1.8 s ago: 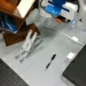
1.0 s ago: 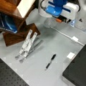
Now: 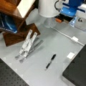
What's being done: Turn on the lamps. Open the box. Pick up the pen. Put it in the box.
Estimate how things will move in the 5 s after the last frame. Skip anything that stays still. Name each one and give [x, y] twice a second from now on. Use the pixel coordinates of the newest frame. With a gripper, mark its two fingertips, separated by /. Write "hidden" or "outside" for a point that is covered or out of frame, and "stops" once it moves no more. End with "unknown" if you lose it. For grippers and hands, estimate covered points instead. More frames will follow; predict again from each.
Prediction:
gripper: [67, 16]/[79, 21] [71, 18]/[82, 22] [71, 19]/[82, 23] [72, 19]/[83, 23] [75, 23]/[78, 24] [76, 27]/[76, 27] [76, 31]/[76, 31] [76, 34]/[76, 34] [76, 35]/[76, 35] [75, 37]/[75, 37] [75, 37]/[75, 37]

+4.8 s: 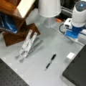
gripper: [75, 37]/[75, 37] [74, 37]/[74, 37] [73, 38]/[73, 38] [73, 39]/[73, 39] [74, 38]/[74, 38] [75, 33]/[75, 33] [74, 31]/[74, 31] [74, 28]/[74, 28] [74, 27]/[76, 28] [69, 25]/[79, 30] [67, 26]/[78, 31]

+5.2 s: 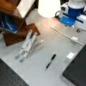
gripper: [67, 26]/[77, 31] [65, 29]/[77, 33] [65, 36]/[76, 38] [65, 42]/[76, 43] [66, 48]/[75, 49] [65, 51]/[73, 52] [67, 53]/[74, 53] [67, 54]/[75, 54] [68, 55]/[76, 55] [69, 56]/[77, 55] [69, 58]/[77, 57]

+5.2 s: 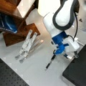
black box lid with white tab: [78, 68] [78, 68] [78, 68] [78, 67] [79, 66] [79, 66] [81, 66] [82, 68] hidden hidden hidden
gripper: [69, 58]/[77, 58] [71, 58]/[75, 58] [73, 58]/[74, 58] [73, 57]/[74, 57] [77, 52]/[79, 52] [79, 52]/[80, 51] [83, 50]/[85, 50] [85, 51]/outside outside outside outside

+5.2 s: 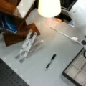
gripper: outside outside outside outside outside outside outside [78, 45]/outside [68, 43]/[83, 46] [58, 43]/[72, 47] [53, 45]/[66, 49]

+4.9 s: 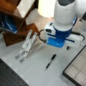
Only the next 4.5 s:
black pen: [51, 62] [51, 62] [51, 62] [51, 62] [51, 62] [51, 62] [51, 62] [51, 62] [52, 63] [52, 62]
gripper: [54, 45]/[67, 49] [51, 50]/[64, 52] [47, 52]/[59, 51] [45, 55]/[56, 54] [45, 58]/[56, 56] [45, 60]/[56, 59] [46, 62]/[57, 60] [47, 62]/[56, 61] [51, 62]/[54, 62] [52, 62]/[53, 62]

